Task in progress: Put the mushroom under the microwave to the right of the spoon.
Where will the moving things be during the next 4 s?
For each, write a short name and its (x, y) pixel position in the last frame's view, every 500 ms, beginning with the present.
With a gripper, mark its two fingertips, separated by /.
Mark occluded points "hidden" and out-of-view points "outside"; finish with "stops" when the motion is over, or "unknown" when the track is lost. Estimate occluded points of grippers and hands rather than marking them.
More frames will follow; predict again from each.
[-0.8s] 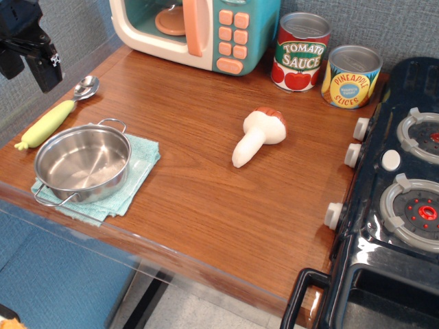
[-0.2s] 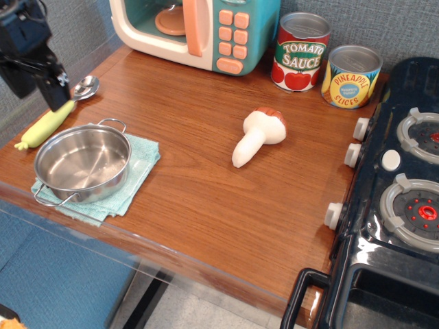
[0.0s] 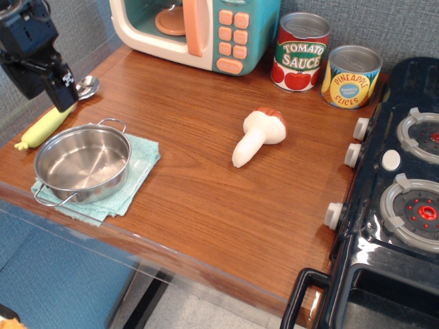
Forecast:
white toy mushroom with brown cap: (259, 135) (259, 135) (259, 135) (261, 136) (263, 122) (227, 77) (175, 73) (148, 81) (146, 87)
black robot gripper: (32, 95)/(67, 108) (129, 91)/(162, 109) (213, 105)/(248, 125) (240, 136)/(275, 157) (239, 131)/(263, 143) (203, 88)/(220, 96) (152, 84)/(168, 92) (126, 91)/(144, 100) (113, 75)/(141, 87)

